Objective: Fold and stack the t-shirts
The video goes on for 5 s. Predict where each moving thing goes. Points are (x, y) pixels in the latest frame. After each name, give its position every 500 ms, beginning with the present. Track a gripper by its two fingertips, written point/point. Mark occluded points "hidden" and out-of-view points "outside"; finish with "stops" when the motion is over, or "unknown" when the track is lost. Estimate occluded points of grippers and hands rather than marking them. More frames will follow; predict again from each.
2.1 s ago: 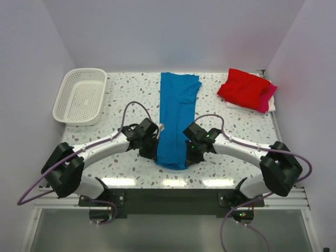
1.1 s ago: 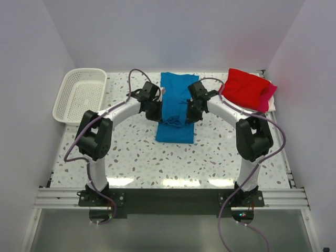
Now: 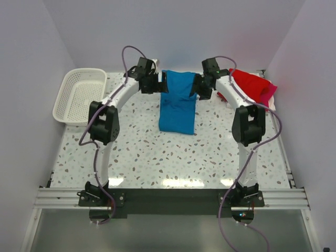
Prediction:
blue t-shirt: (178, 102) (178, 102) (178, 102) (178, 102) (179, 102) (179, 103) (179, 103) (179, 103) (179, 104) (180, 109) (180, 114)
robot's left gripper: (154, 93)/(168, 92) (145, 124)/(159, 123) (150, 127)/(163, 126) (155, 129)/(164, 129) (159, 131)/(161, 131) (161, 132)/(161, 132) (154, 128)/(161, 129) (154, 130)/(160, 131) (157, 128)/(163, 129) (161, 130)/(161, 130) (161, 140)/(161, 140)
robot's right gripper: (190, 96)/(199, 99) (194, 117)/(203, 120) (189, 127)/(198, 130) (187, 130)/(195, 133) (189, 132)/(192, 133) (188, 135)/(189, 135) (188, 135)/(189, 135) (188, 135)/(189, 135) (188, 135)/(189, 135) (188, 135)/(189, 136) (193, 142)/(194, 143)

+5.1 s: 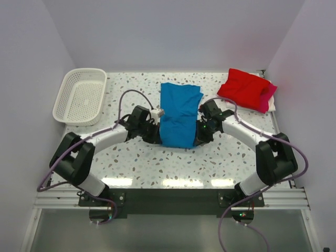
blue t-shirt: (180, 115) (178, 130) (178, 135) (179, 136) (180, 133) (181, 131) (181, 125) (181, 123) (181, 123) (181, 123) (178, 125)
robot's left gripper: (161, 143)/(161, 143) (158, 151)/(158, 151) (160, 140)/(160, 140) (162, 130)/(162, 130) (161, 122)/(161, 122) (161, 118)/(161, 118) (156, 104)/(166, 104) (148, 108)/(162, 108) (152, 121)/(164, 120) (153, 124)/(165, 122) (161, 124)/(173, 122)
robot's right gripper: (194, 145)/(195, 145) (195, 159)/(196, 159) (195, 144)/(196, 144) (197, 127)/(197, 127) (194, 118)/(195, 118) (192, 112)/(193, 112) (187, 101)/(194, 103) (188, 101)/(202, 104) (195, 112)/(206, 117) (195, 118)/(205, 122) (187, 122)/(195, 125)

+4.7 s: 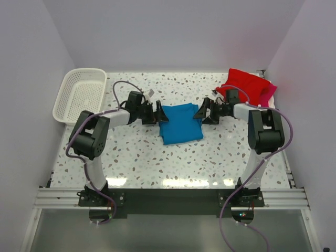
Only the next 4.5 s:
blue t-shirt: (181, 123) (175, 126) (171, 128) (178, 120) (193, 104) (212, 89) (233, 75) (240, 77) (244, 81) (245, 82)
robot's left gripper: (157, 122)/(168, 120) (163, 124)/(174, 122) (162, 126)/(173, 123) (150, 121)/(162, 117) (140, 126)/(153, 123) (138, 136)/(151, 133) (137, 141)/(150, 137) (137, 141)/(150, 138) (134, 141)/(148, 139) (126, 129)/(142, 127)
robot's right gripper: (193, 118)/(202, 122) (177, 127)/(184, 128) (175, 129)/(176, 129) (184, 127)/(184, 127) (197, 95)/(197, 95) (209, 77)/(210, 77) (238, 60)/(238, 61) (247, 74)/(247, 74) (252, 79)/(270, 83) (244, 96)/(264, 102)

